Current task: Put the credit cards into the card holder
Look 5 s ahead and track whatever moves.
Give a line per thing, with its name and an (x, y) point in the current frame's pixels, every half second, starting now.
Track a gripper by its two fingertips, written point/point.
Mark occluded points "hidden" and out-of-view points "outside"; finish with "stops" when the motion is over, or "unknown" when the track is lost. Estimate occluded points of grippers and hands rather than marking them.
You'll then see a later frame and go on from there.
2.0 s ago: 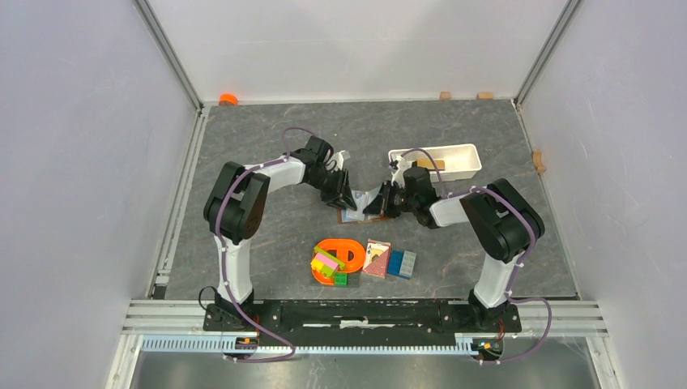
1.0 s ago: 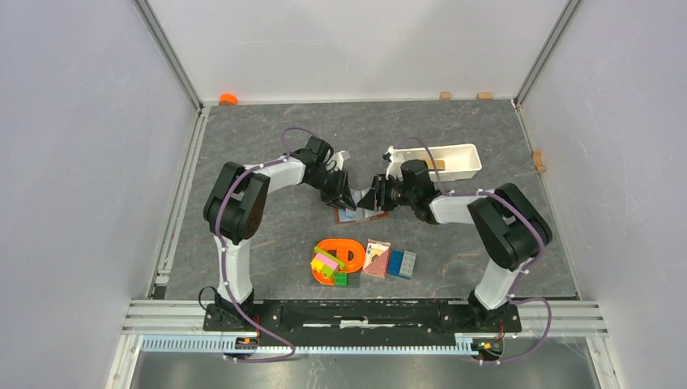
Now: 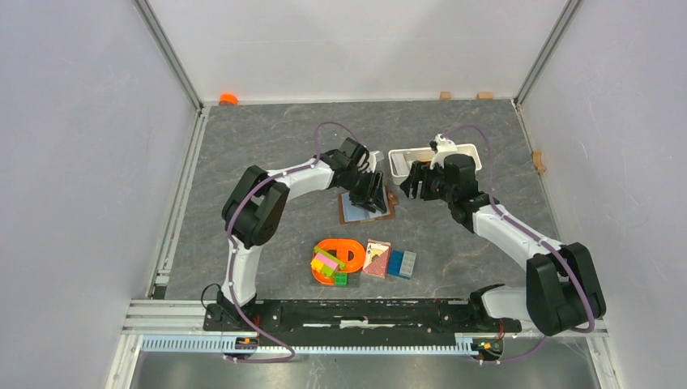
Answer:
robot's left gripper: (376, 210)/(386, 210) (356, 194)/(373, 194) (316, 186)/(338, 187) stops
robot's right gripper: (402, 185)/(421, 183) (399, 166)/(420, 162) (400, 164)/(421, 159) (398, 170)/(418, 164) (396, 170)/(416, 163) stops

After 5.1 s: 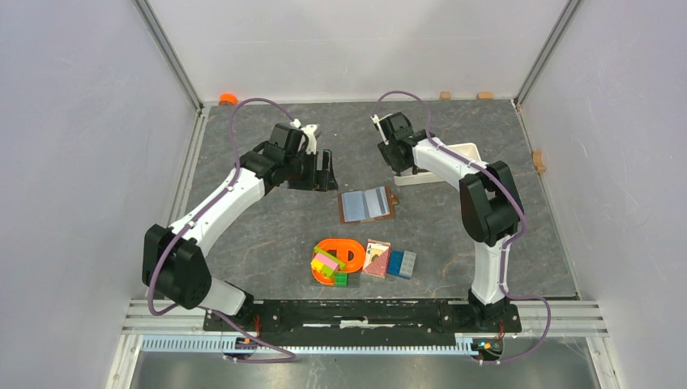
grey card with black stripe: hidden hidden hidden hidden hidden (401, 147) (386, 184) (378, 199) (374, 201) stops
robot's left gripper: (315, 186)/(337, 187) (316, 186)/(338, 188) (316, 186)/(338, 188) (316, 187)/(338, 189) (316, 191)/(338, 192) (318, 192)/(340, 193) (333, 205)/(350, 201) (334, 211)/(349, 207) stops
robot's right gripper: (400, 168)/(412, 162) (402, 164)/(407, 161) (402, 164)/(402, 164) (401, 155)/(401, 155) (403, 158)/(403, 158) (407, 150)/(407, 150) (388, 190)/(388, 190) (376, 200)/(376, 200) (374, 203)/(374, 203) stops

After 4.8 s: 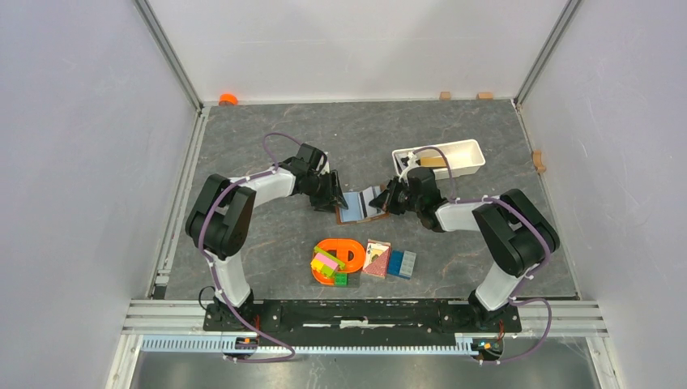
brown leather card holder: (363, 205) (363, 205) (363, 205) (367, 205) (372, 205) (377, 204) stops
robot's left gripper: (337, 210)/(347, 207) (337, 210)/(347, 207) (338, 210)/(347, 207) (338, 210)/(346, 207) (338, 210)/(346, 207) (340, 210)/(348, 207) (348, 213)/(355, 211) (350, 214)/(355, 212) (350, 214)/(355, 212) (323, 189)/(340, 183) (316, 177)/(335, 173)
robot's right gripper: (371, 203)/(371, 203) (370, 204)/(370, 204) (370, 205)/(370, 205) (365, 206)/(367, 207) (367, 204)/(382, 203) (367, 205)/(387, 197) (371, 207)/(389, 198) (365, 212)/(380, 204) (356, 216)/(369, 208) (375, 168)/(394, 159) (387, 159)/(398, 154)

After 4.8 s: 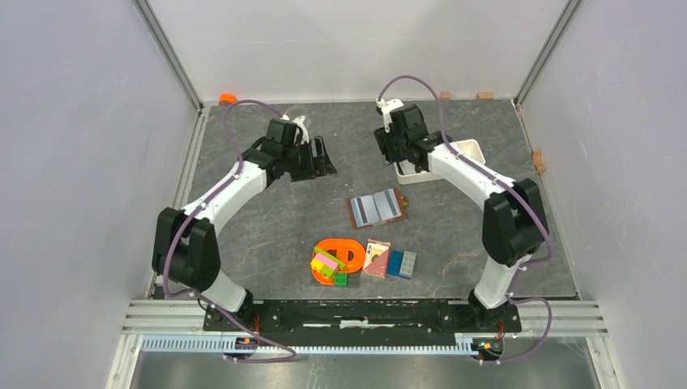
silver credit card: (405, 164) (405, 164) (405, 164) (397, 156) (376, 193) (361, 227) (360, 229) (366, 222) (368, 212) stops
robot's left gripper: (316, 176)/(335, 172) (315, 176)/(335, 172) (315, 174)/(334, 170) (321, 172)/(339, 171) (352, 190)/(364, 201) (355, 218)/(359, 227) (359, 228)/(359, 228) (362, 223)/(362, 223) (372, 207)/(372, 207) (366, 208)/(366, 208) (365, 206)/(365, 206)
robot's right gripper: (386, 155)/(400, 149) (395, 159)/(398, 158) (399, 161)/(399, 161) (399, 149)/(399, 149) (376, 206)/(376, 206) (367, 217)/(367, 217) (366, 221)/(366, 221) (393, 198)/(410, 189) (395, 200)/(414, 193) (392, 206)/(404, 202) (399, 204)/(403, 203)

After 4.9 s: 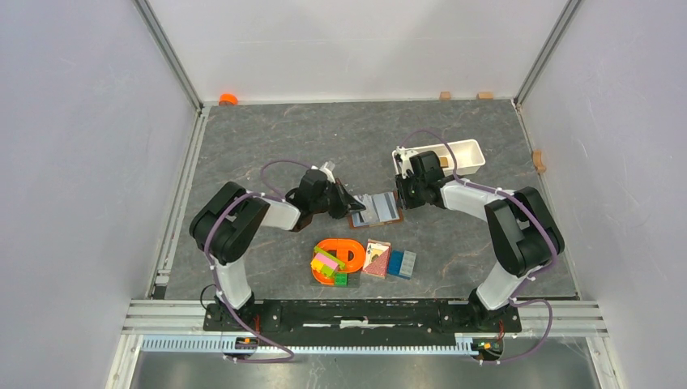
silver credit card: (367, 208) (367, 207) (369, 206) (372, 208) (375, 208) (376, 208) (377, 208) (377, 208) (380, 207) (383, 207) (386, 205)
robot's left gripper: (364, 207)/(364, 207) (364, 205)/(364, 205) (366, 204)/(366, 204) (370, 208)/(370, 208) (372, 209)/(372, 209) (375, 208)/(375, 208) (375, 207)/(380, 204) (363, 206)/(374, 202) (374, 208)/(384, 205) (380, 207)/(391, 204) (354, 201)/(369, 197)

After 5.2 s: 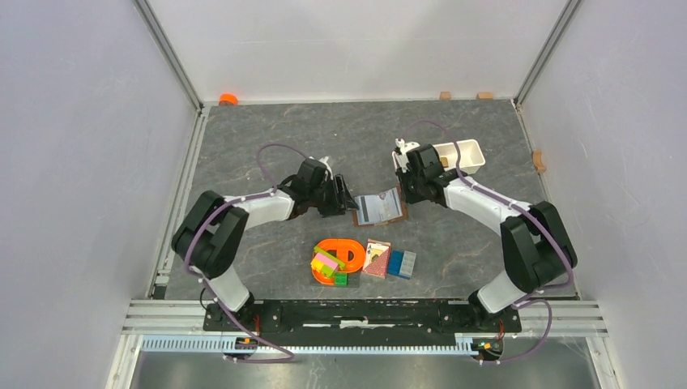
brown leather card holder: (379, 207) (375, 207) (377, 208) (377, 208) (376, 207) (372, 208) (372, 207) (371, 199) (368, 186) (364, 188) (367, 194)
robot's left gripper: (346, 211)/(358, 207) (357, 212)/(363, 210) (342, 215)/(353, 211) (349, 207)/(362, 203) (358, 207)/(372, 203) (360, 211)/(368, 209) (361, 211)/(365, 210) (353, 210)/(363, 208) (349, 177)/(363, 170) (360, 188)/(373, 180) (368, 191)/(369, 191)
robot's right gripper: (402, 197)/(405, 196) (371, 199)/(373, 198) (360, 213)/(371, 207) (378, 189)/(397, 181) (383, 210)/(393, 206) (382, 217)/(395, 212) (380, 214)/(391, 213) (377, 211)/(377, 211) (378, 192)/(379, 192) (371, 199)/(372, 198) (370, 209)/(376, 204)

